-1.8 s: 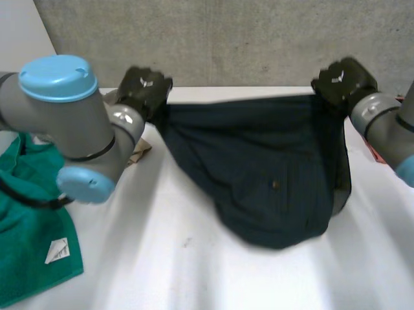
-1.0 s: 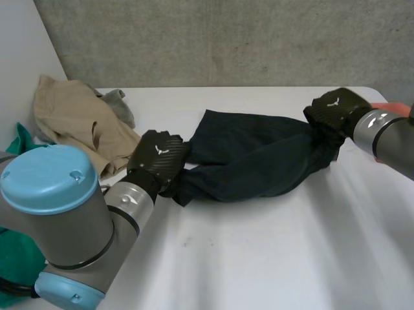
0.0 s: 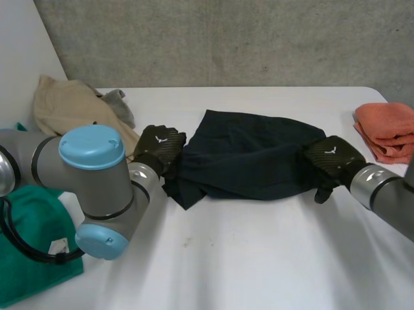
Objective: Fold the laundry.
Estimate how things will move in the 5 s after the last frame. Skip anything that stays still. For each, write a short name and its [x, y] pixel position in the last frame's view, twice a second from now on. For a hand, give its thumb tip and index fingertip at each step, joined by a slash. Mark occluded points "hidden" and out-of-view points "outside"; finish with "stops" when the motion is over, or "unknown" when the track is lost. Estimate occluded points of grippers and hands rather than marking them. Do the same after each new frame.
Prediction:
dark navy shorts: [246, 157] [242, 155] [255, 161] [256, 91] [226, 105] [226, 182] [234, 182] [234, 93] [231, 87] [227, 155] [223, 222]
left robot hand: [176, 161]/[182, 148] [173, 162]/[179, 148] [167, 174]/[174, 161] outside [168, 130]/[172, 116] [155, 215]/[161, 201] [158, 180]/[163, 167] [160, 64]/[165, 50] [156, 62]/[163, 45] [153, 131]/[164, 109] [150, 200]/[164, 173]
right robot hand: [319, 200]/[301, 157] [310, 167]/[300, 146] [320, 149]/[312, 136] outside [287, 116]/[279, 103] [304, 192]/[295, 178] [312, 167]/[305, 153] [320, 68]/[313, 54] [321, 79]/[313, 64] [315, 159]/[306, 145] [309, 238]/[299, 225]

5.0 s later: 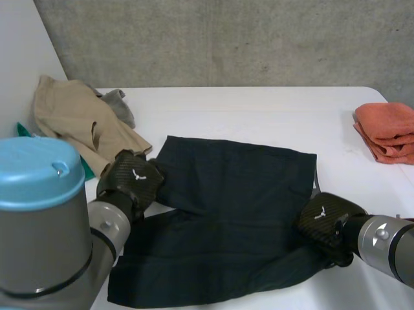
dark navy shorts: [223, 222] [227, 218] [233, 210] [237, 169] [238, 162] [244, 164] [253, 164] [252, 166] [247, 177] [249, 178] [247, 175]
left robot hand: [150, 200]/[164, 173] [139, 245]/[151, 221] [155, 234]/[165, 217] [168, 146]/[174, 133] [167, 113]/[180, 66] [165, 128]/[180, 69] [163, 149]/[177, 88] [161, 162]/[174, 98] [212, 147]/[234, 92] [219, 195]/[226, 158] [223, 188]/[245, 140]
right robot hand: [309, 238]/[299, 225] [310, 233]/[301, 220] [315, 220]/[306, 208] [305, 143]/[298, 131] [317, 126]/[304, 81] [297, 137]/[285, 95] [268, 151]/[258, 123] [218, 185]/[208, 171] [283, 154]/[264, 100] [279, 192]/[264, 155] [272, 187]/[259, 155]

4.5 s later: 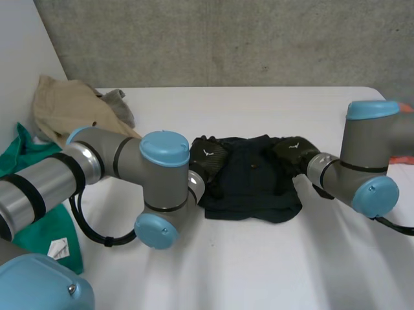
dark navy shorts: [249, 178] [247, 175] [244, 171] [244, 159] [307, 89] [374, 88] [392, 117] [391, 121] [391, 122] [393, 123] [395, 124]
tan shorts: [87, 127] [87, 127] [87, 127] [87, 127] [87, 127] [87, 127] [87, 127] [87, 127] [87, 127] [87, 127] [106, 135]
left robot hand: [219, 195]/[226, 158] [223, 188]/[245, 140] [227, 180]/[263, 123] [230, 170]/[278, 105] [225, 156]/[271, 86] [222, 156]/[267, 83] [229, 163]/[276, 90] [237, 170]/[288, 96] [192, 159]/[233, 89] [111, 135]/[136, 74] [87, 127]/[104, 70]
right robot hand: [279, 192]/[264, 155] [272, 187]/[259, 155] [266, 183]/[255, 155] [263, 166]/[254, 142] [324, 87]/[317, 65] outside outside outside outside outside [318, 173]/[291, 118]

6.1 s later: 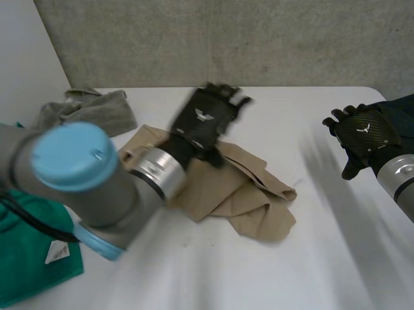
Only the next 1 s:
tan shorts: [210, 181] [211, 166] [212, 151]
left robot hand: [220, 164]/[250, 99] [241, 143]/[266, 99] [262, 122]/[281, 98]
right robot hand: [345, 177]/[325, 121] [349, 176]/[330, 120] [353, 175]/[335, 119]

